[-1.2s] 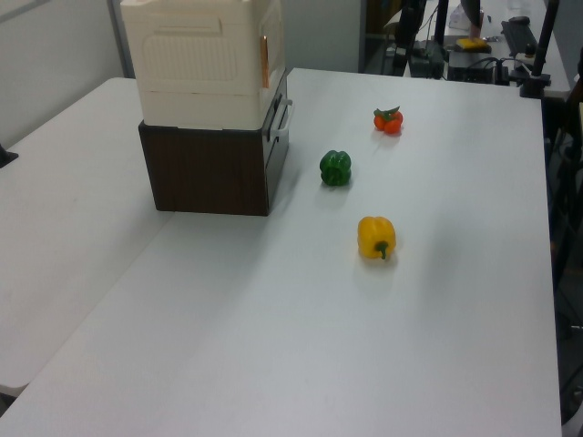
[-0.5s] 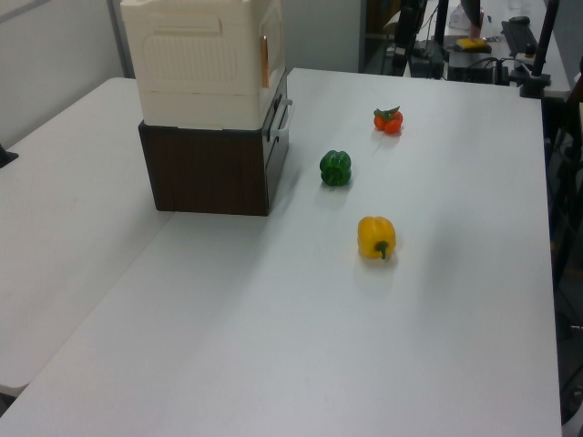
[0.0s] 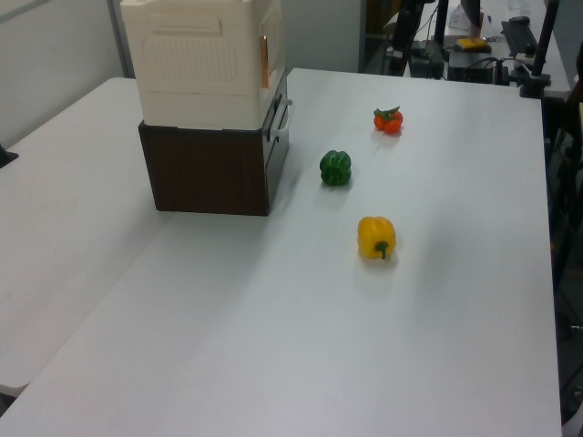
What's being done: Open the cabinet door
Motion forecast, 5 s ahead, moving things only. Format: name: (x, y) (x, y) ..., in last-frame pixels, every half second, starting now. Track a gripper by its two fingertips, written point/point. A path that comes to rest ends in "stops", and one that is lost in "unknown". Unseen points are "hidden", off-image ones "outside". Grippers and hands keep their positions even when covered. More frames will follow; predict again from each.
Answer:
cream cabinet door with copper handle: (271, 42) (271, 42) (271, 42) (271, 42) (271, 42) (271, 42) (278, 42) (296, 40) (315, 37) (327, 33) (333, 30)
black robot gripper: (394, 74)/(397, 59) (340, 75)/(347, 60) (288, 69)/(299, 55) (268, 65)/(277, 51) (261, 62)/(268, 51) (263, 62)/(267, 56) (278, 62)/(281, 55) (316, 59)/(317, 53) (351, 54)/(351, 49) (377, 48)/(376, 44) (419, 45)/(418, 37)

